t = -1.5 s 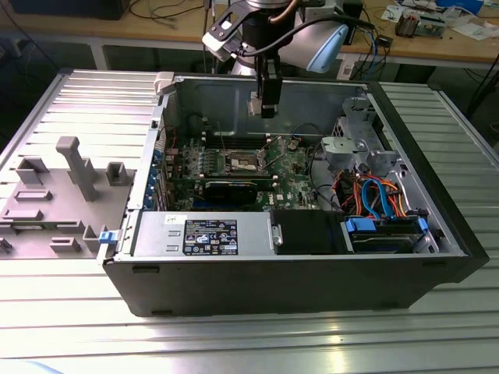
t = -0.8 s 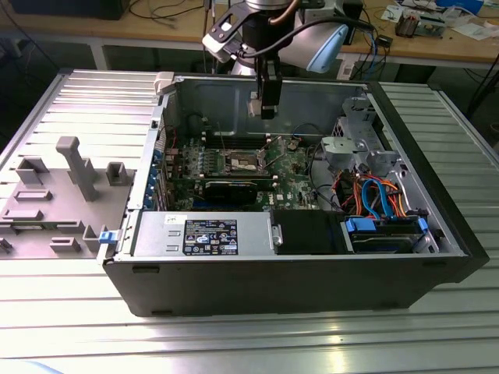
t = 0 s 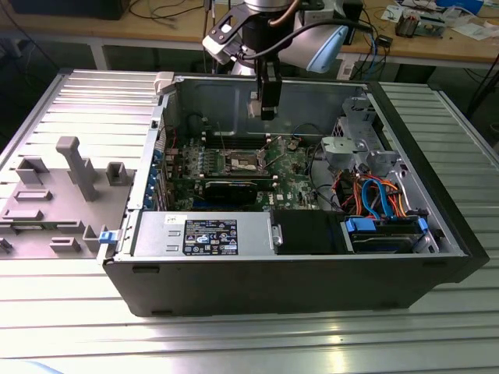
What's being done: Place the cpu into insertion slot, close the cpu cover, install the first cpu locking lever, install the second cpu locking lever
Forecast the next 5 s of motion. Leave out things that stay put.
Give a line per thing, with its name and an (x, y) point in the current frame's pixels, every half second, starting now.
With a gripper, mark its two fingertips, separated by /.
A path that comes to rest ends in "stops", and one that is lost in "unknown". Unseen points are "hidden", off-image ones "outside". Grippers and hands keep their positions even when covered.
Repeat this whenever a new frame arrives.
silver cpu chip: (258, 109) (258, 109) (258, 111) (257, 114) (257, 115) (257, 116) stops
gripper: (266, 120)/(263, 104) (266, 120)/(263, 105) (266, 120)/(263, 105) (265, 125)/(263, 110) (265, 127)/(263, 111) (265, 127)/(263, 112) (265, 128)/(263, 113) stops

